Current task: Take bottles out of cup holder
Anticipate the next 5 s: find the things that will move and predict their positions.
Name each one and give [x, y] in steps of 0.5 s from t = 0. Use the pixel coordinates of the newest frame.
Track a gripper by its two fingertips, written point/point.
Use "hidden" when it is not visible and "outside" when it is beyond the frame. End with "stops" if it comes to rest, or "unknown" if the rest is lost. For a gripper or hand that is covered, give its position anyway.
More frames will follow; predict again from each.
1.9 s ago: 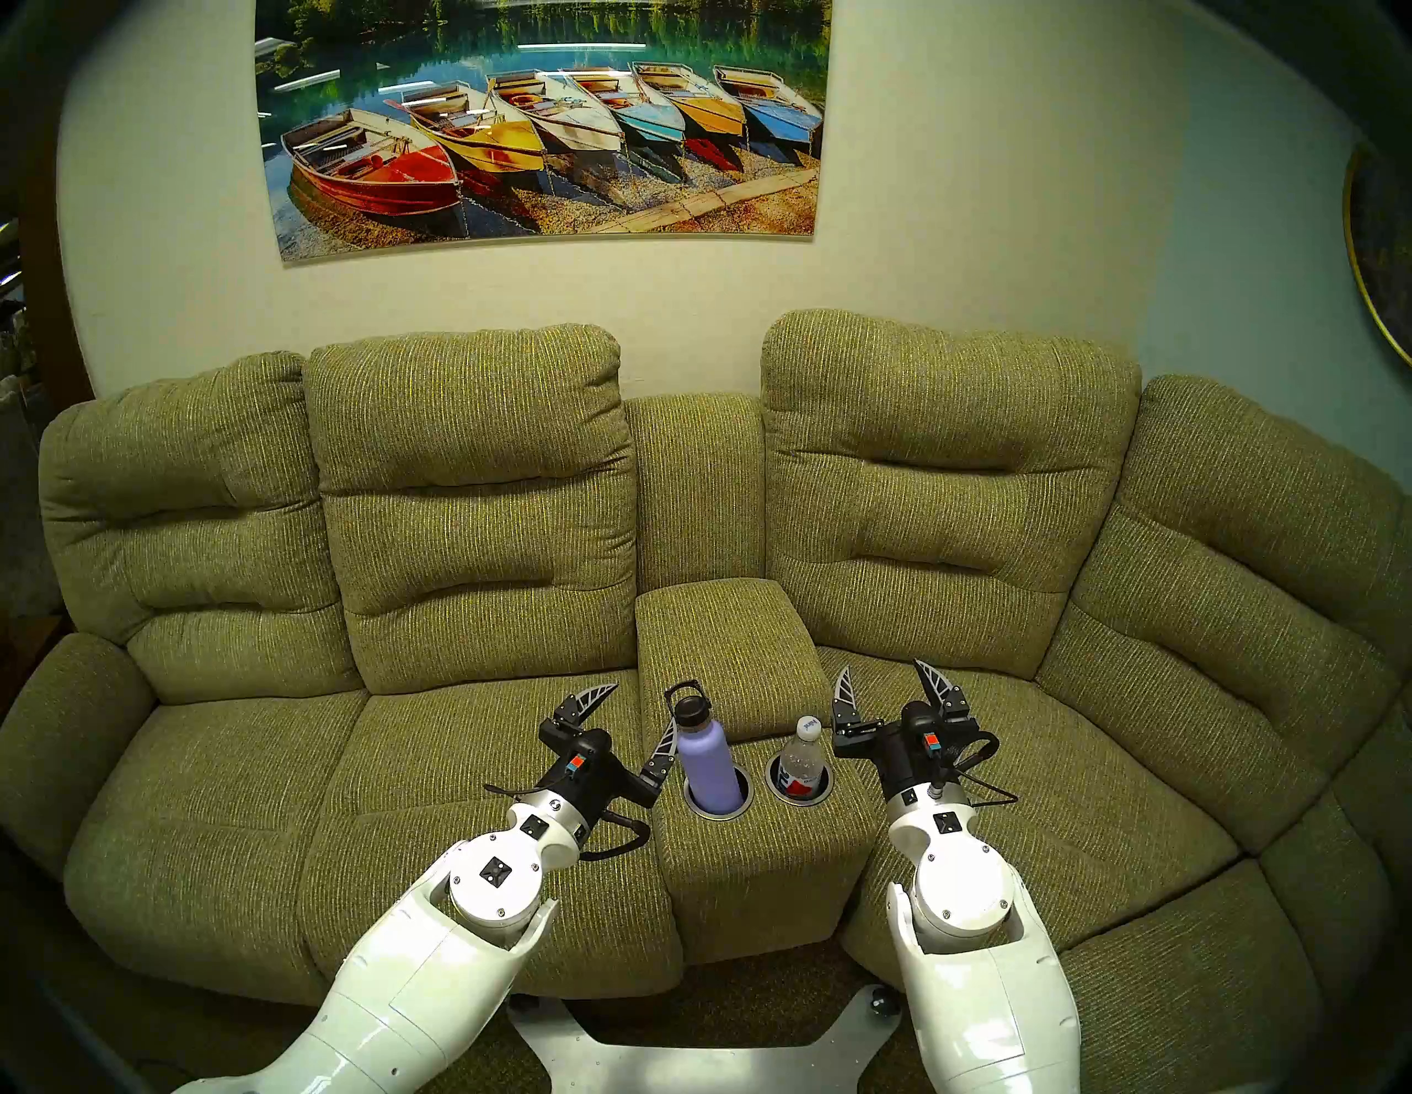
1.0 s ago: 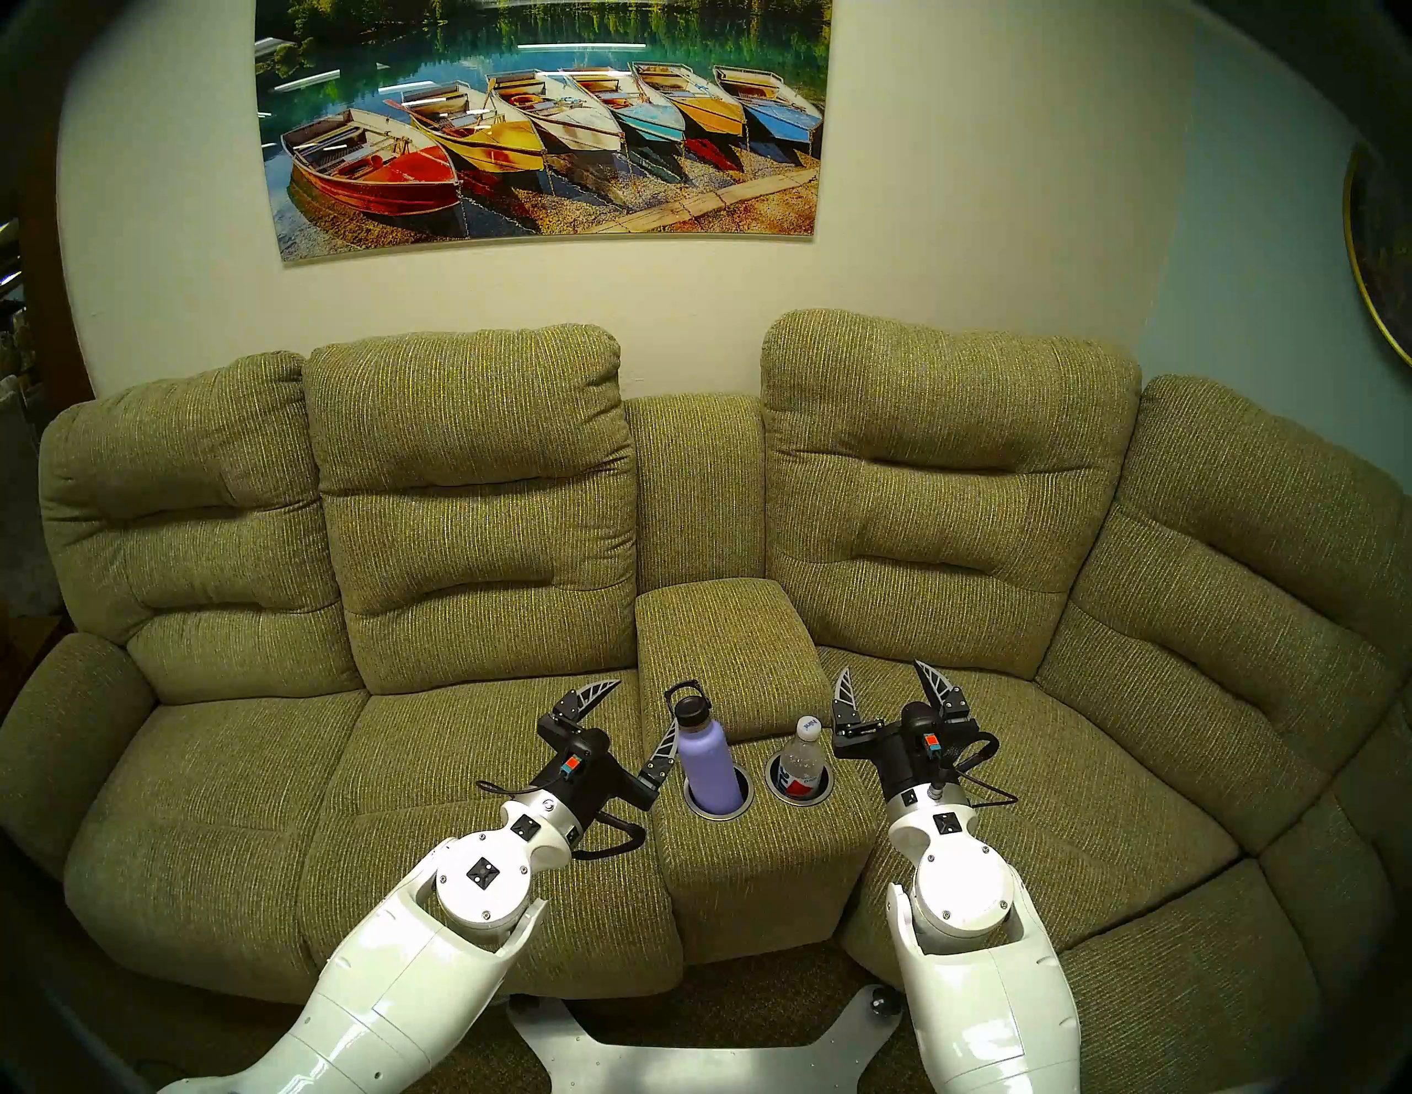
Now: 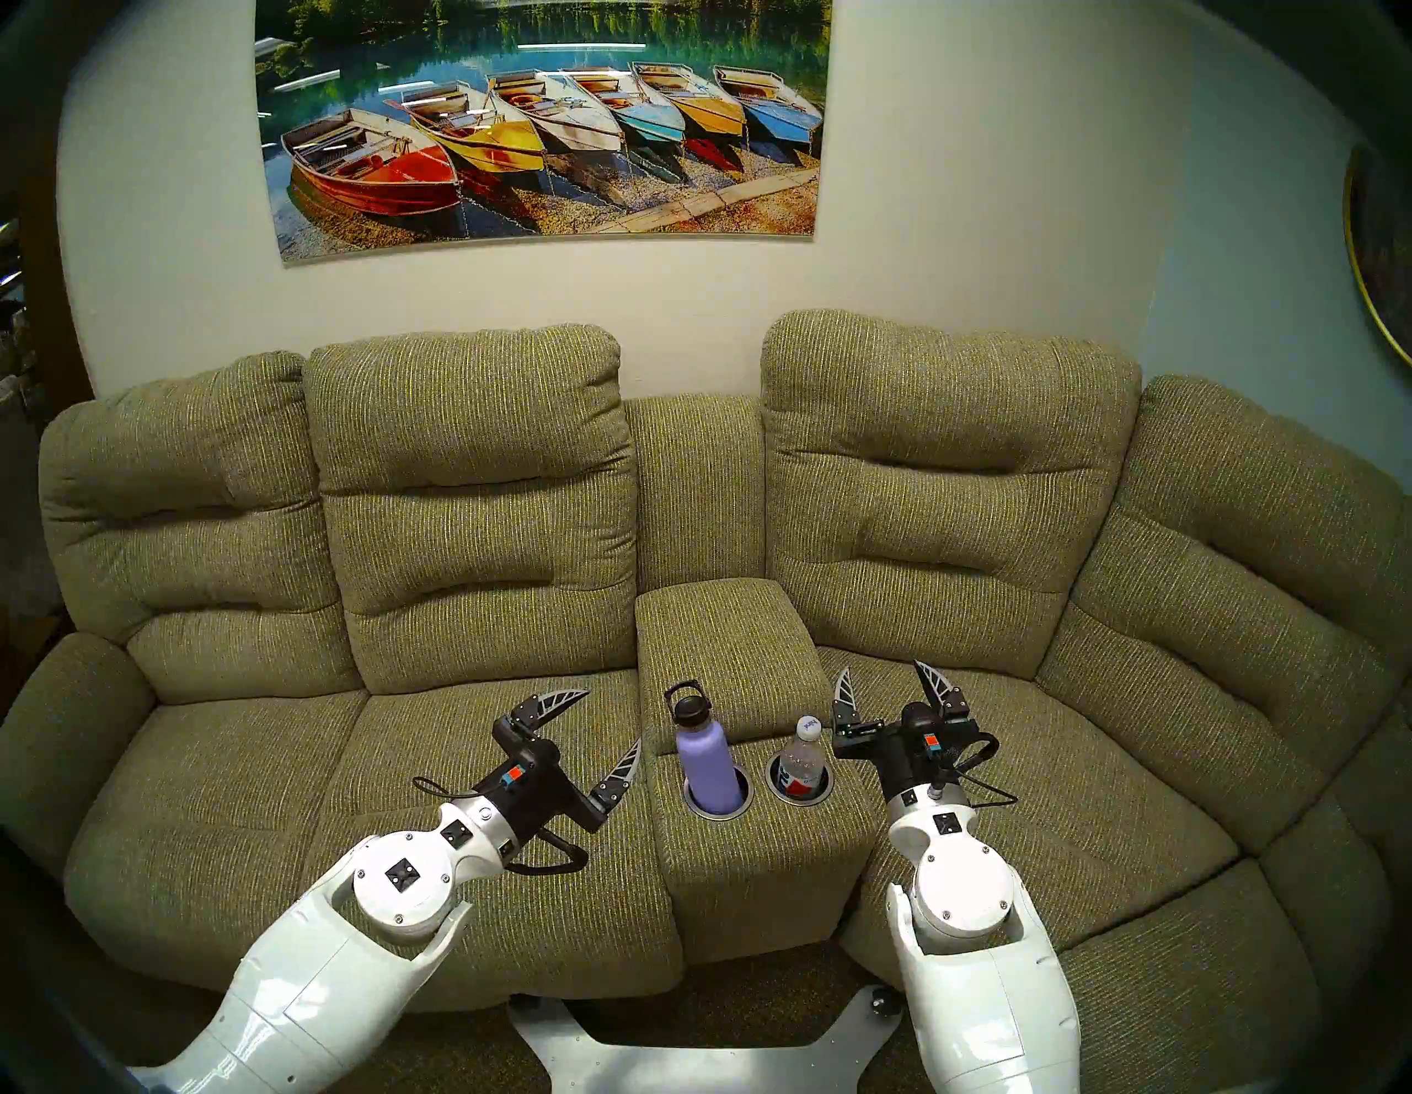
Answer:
robot's right gripper: [913, 661]/[846, 668] [920, 656]/[854, 666] [930, 673]/[866, 689] [872, 708]/[811, 721] [847, 688]/[786, 698] [830, 687]/[769, 695] [835, 680]/[773, 687] [827, 681]/[766, 689] [764, 699]/[705, 714] [745, 702]/[688, 715] [738, 699]/[683, 714]

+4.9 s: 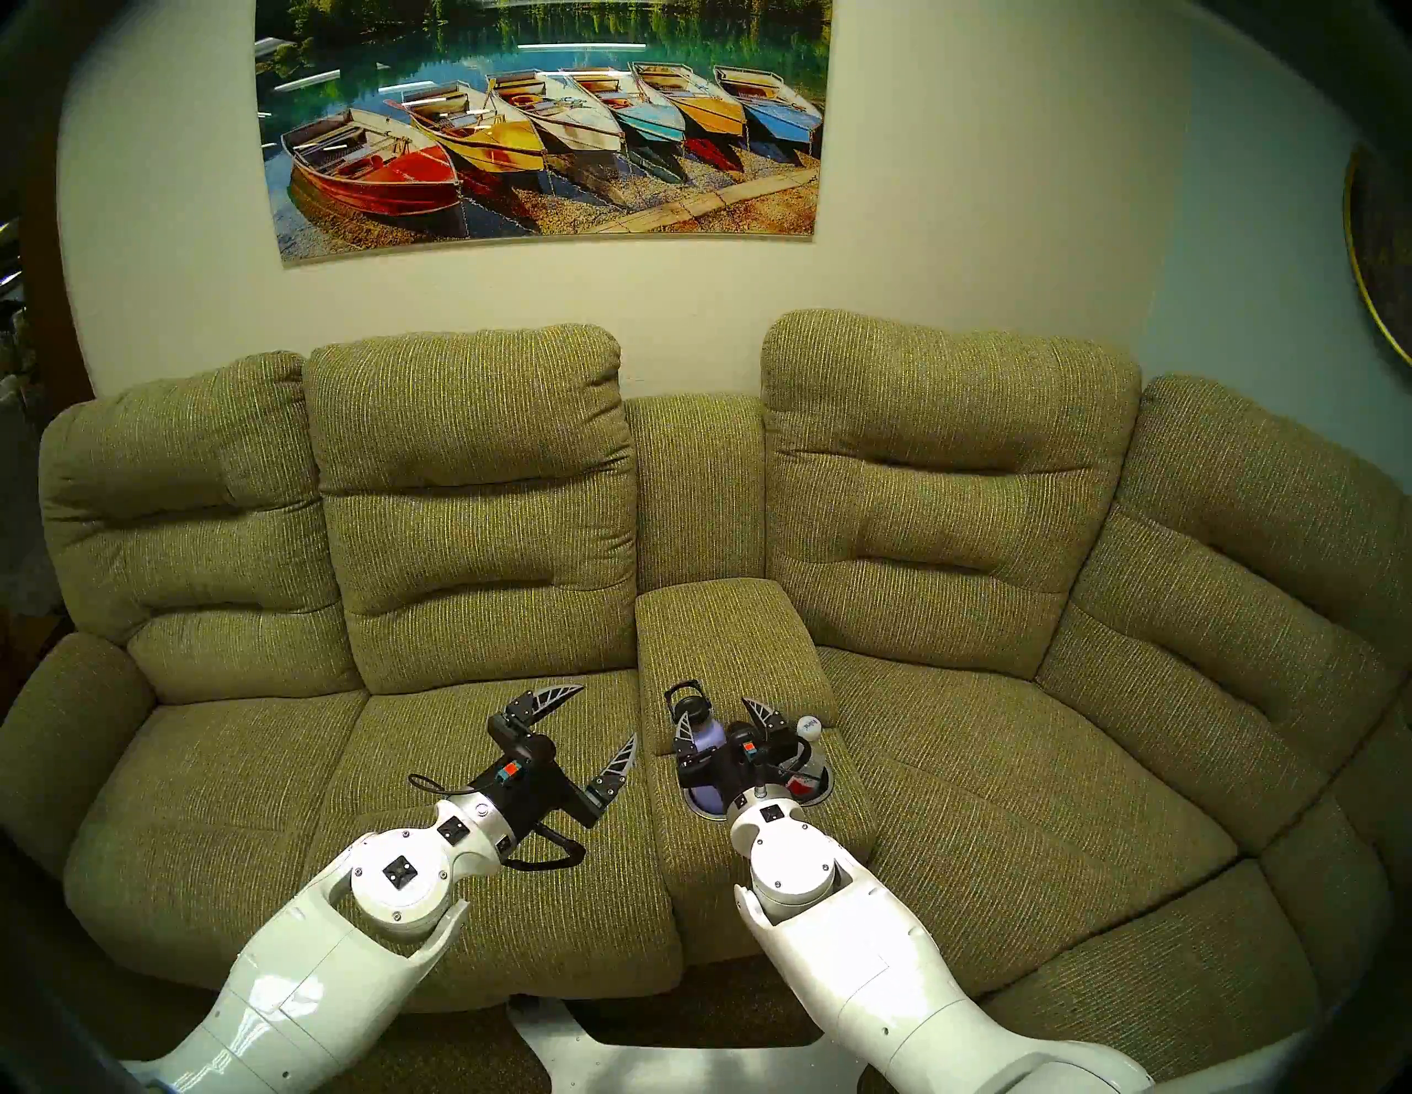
purple water bottle: [706, 759] [706, 759] [706, 759] [706, 759] [706, 759] [706, 759] [706, 759] [705, 756] [700, 727] [698, 682] [723, 643]
robot's right gripper: [740, 699]/[685, 714] [727, 696]/[673, 714] [723, 707]/[672, 726] [718, 702]/[669, 723] [716, 701]/[668, 721] [714, 699]/[666, 717] [709, 700]/[661, 716] [697, 703]/[673, 710] [690, 667]/[665, 675] [689, 612]/[663, 619] [717, 573]/[689, 579]

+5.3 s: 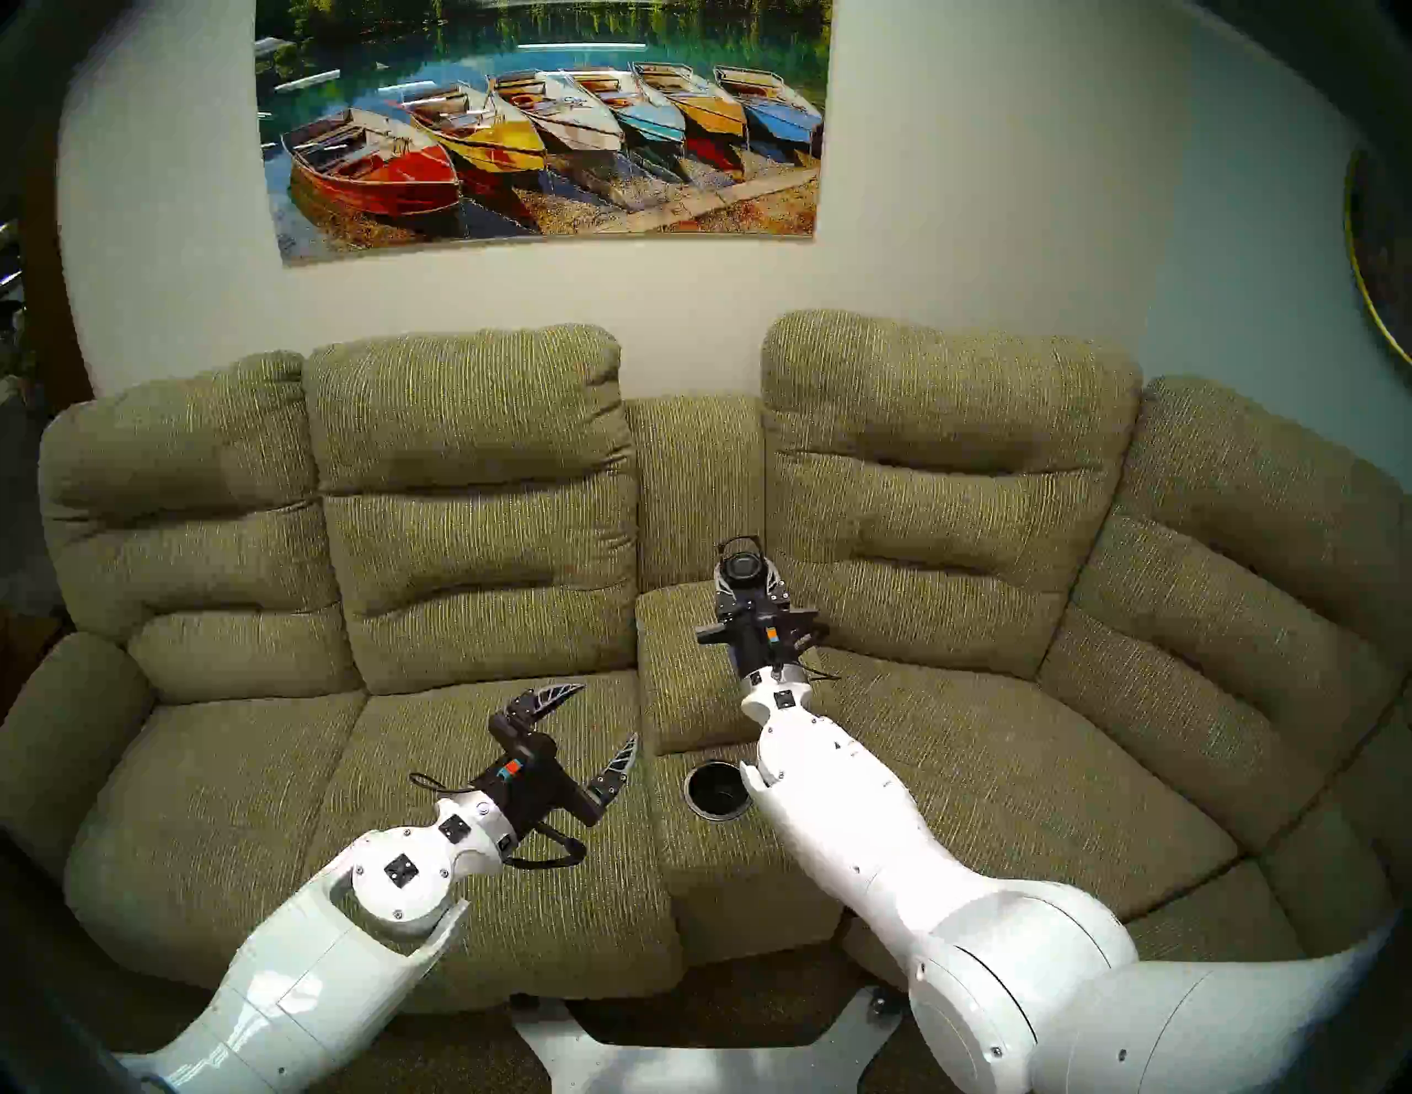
purple water bottle: [748, 624] [811, 636] [874, 648] [888, 676] [888, 707] [888, 733] [882, 735] [876, 738] [872, 738] [867, 734] [862, 726]
robot's right gripper: [752, 555]/[724, 559] [836, 558]/[807, 559] [902, 581]/[872, 582] [905, 624]/[878, 628] [905, 671]/[880, 675] [897, 668]/[873, 672] [889, 672]/[865, 675] [882, 674]/[859, 677] [880, 675]/[857, 677] [877, 646]/[841, 650] [875, 591]/[825, 600]

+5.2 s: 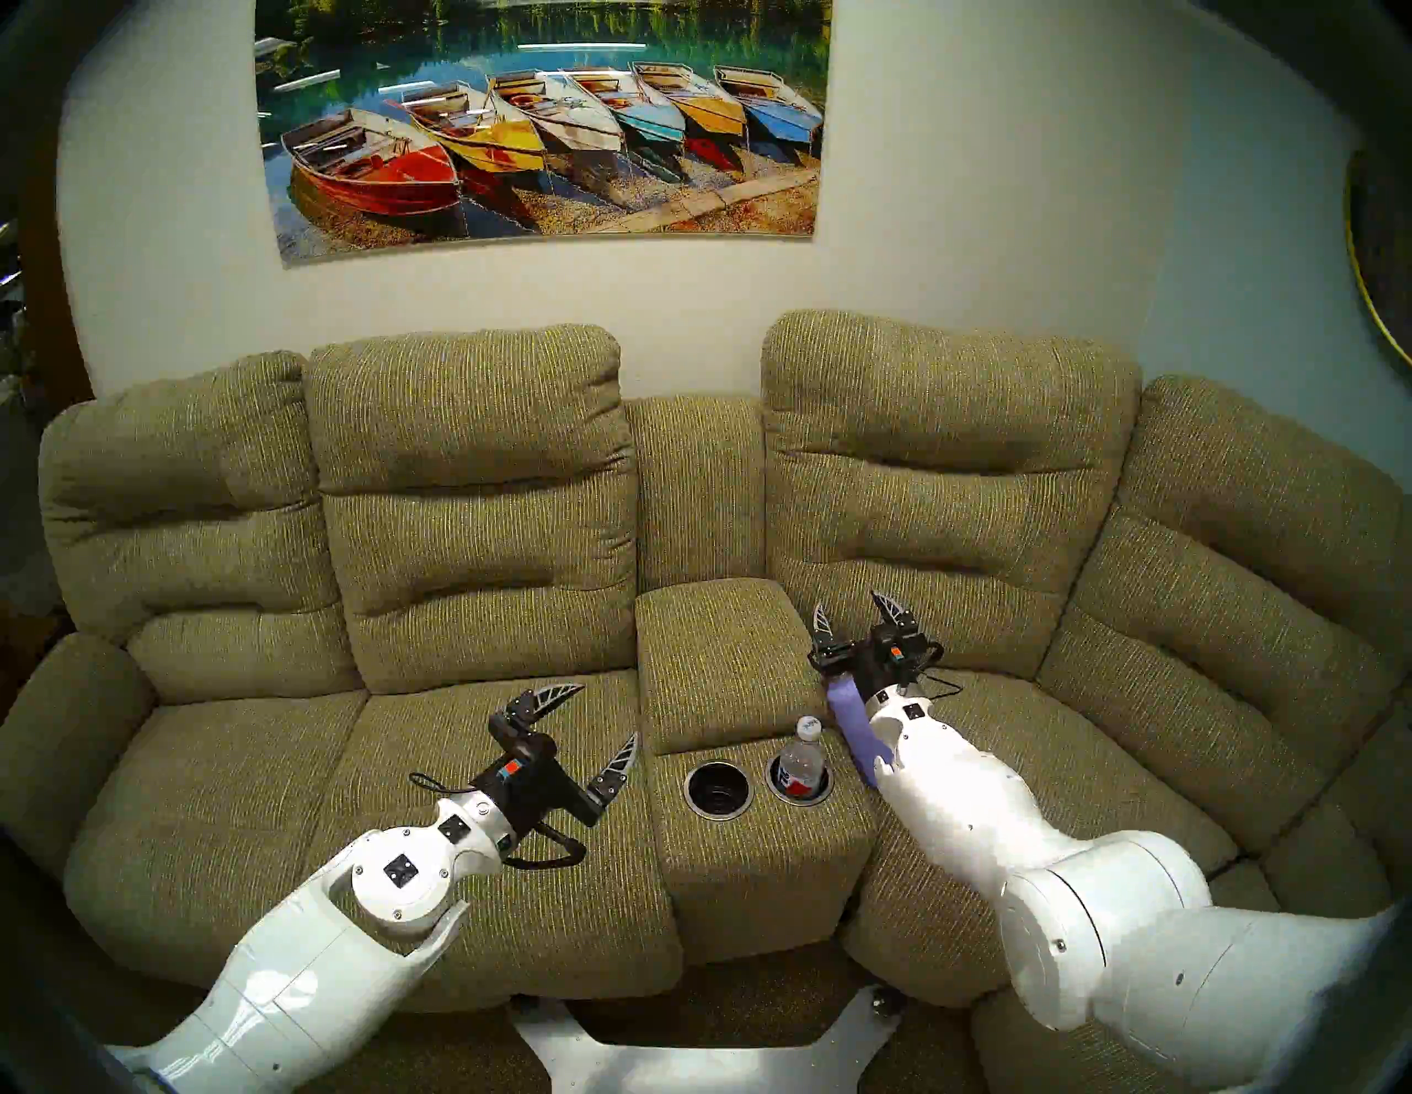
robot's right gripper: [870, 592]/[819, 603] [896, 611]/[842, 621] [895, 613]/[839, 622] [894, 651]/[839, 657] [888, 673]/[833, 680] [850, 710]/[795, 719] [842, 714]/[787, 723] [841, 713]/[786, 720] [850, 734]/[797, 739] [854, 735]/[803, 739] [850, 724]/[800, 731]

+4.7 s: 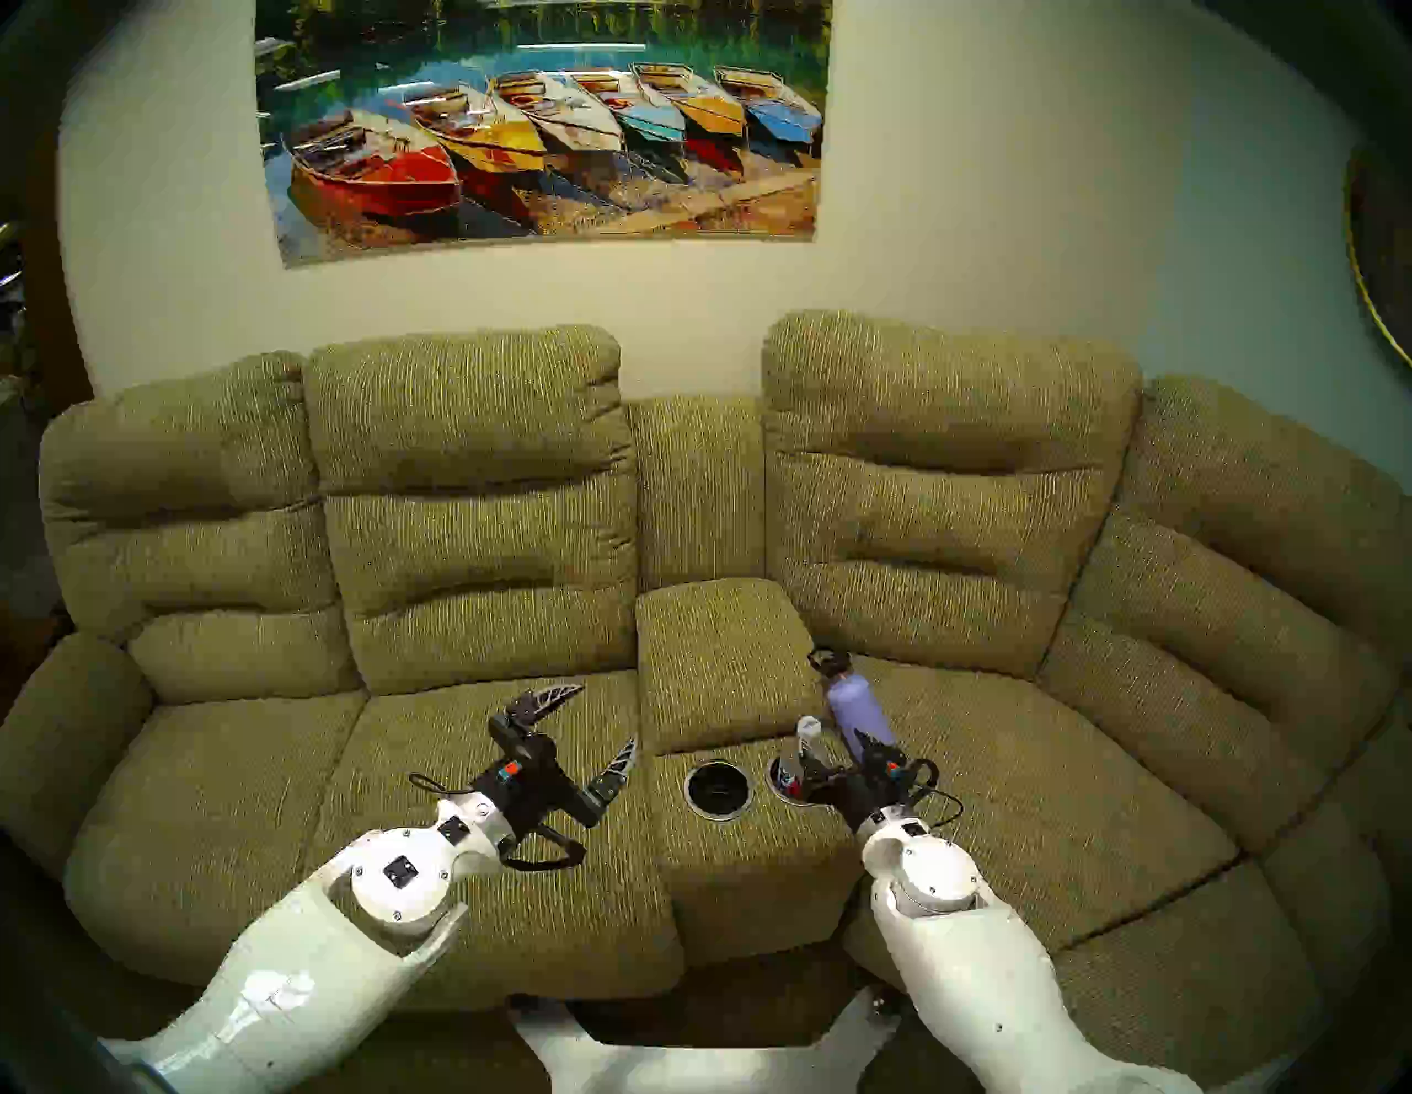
clear plastic soda bottle: [801, 765] [801, 765] [801, 765] [801, 765] [801, 765] [801, 765] [800, 759] [802, 726] [822, 685] [861, 660] [913, 664]
robot's right gripper: [853, 730]/[801, 735] [847, 723]/[797, 730] [834, 719]/[786, 726] [828, 721]/[780, 728] [827, 721]/[780, 727] [809, 715]/[787, 718] [802, 708]/[788, 710] [805, 656]/[791, 658] [831, 624]/[816, 625] [873, 599]/[857, 600] [932, 602]/[916, 603]

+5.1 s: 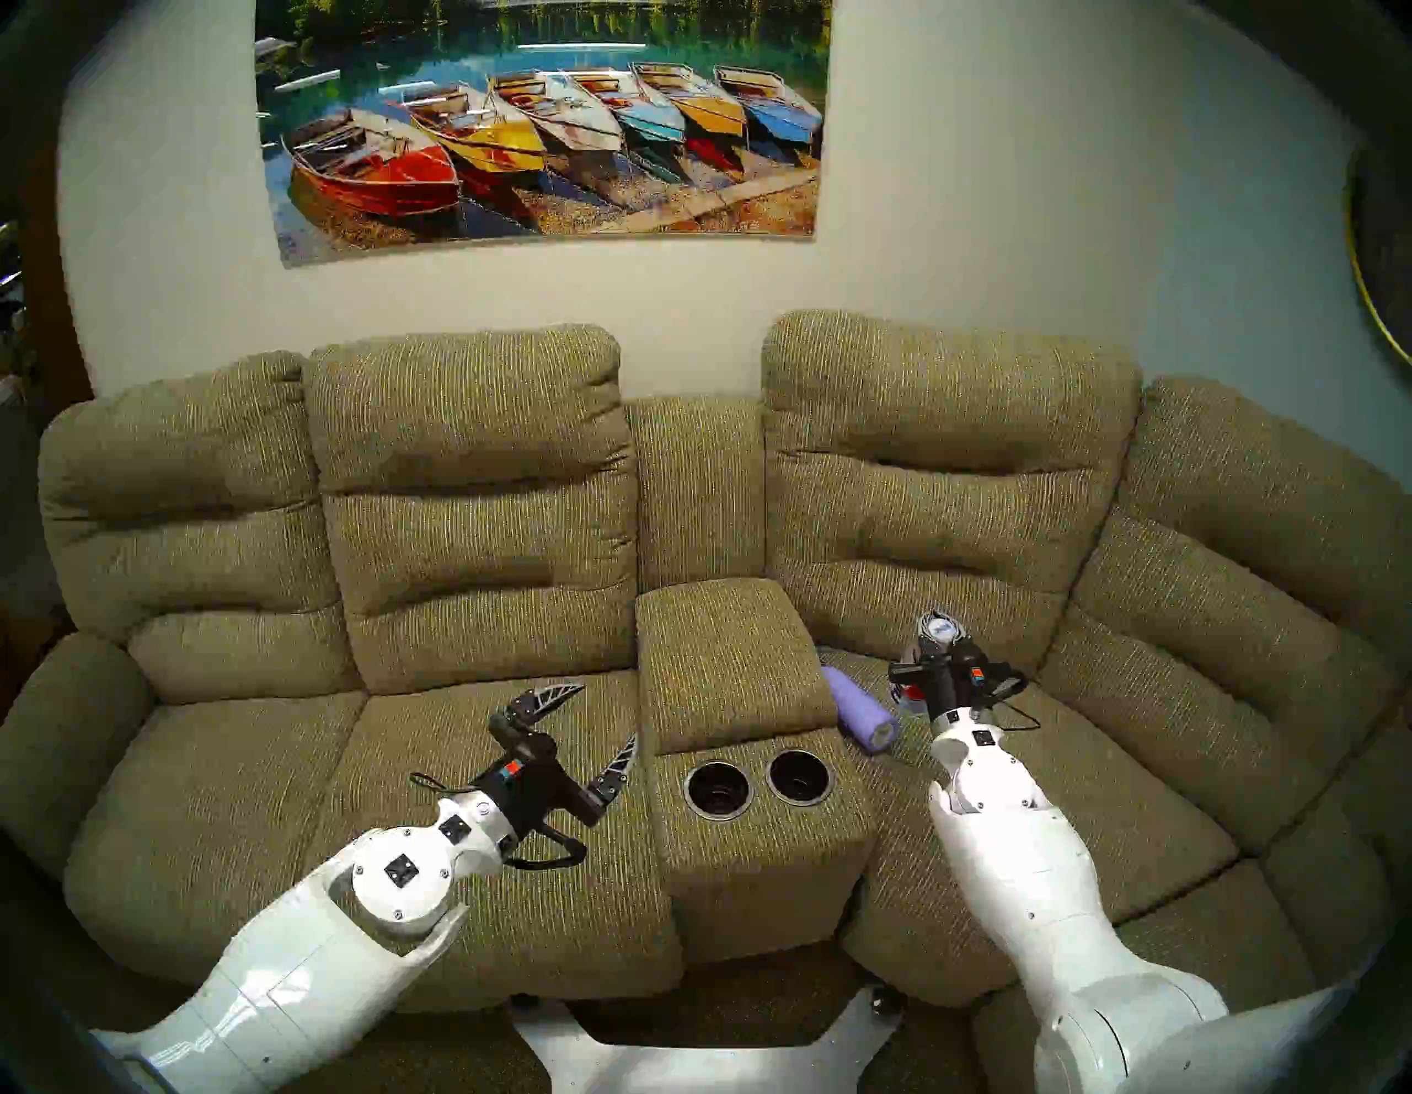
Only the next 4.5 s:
clear plastic soda bottle: [924, 666] [920, 701] [916, 736] [905, 747] [895, 739] stops
robot's right gripper: [939, 609]/[922, 609] [937, 653]/[921, 653] [926, 678]/[912, 679] [914, 682]/[900, 682] [902, 677]/[888, 677] [895, 639]/[881, 640] [924, 615]/[874, 619] [933, 569]/[881, 573] [920, 596]/[867, 602] [931, 613]/[876, 622]

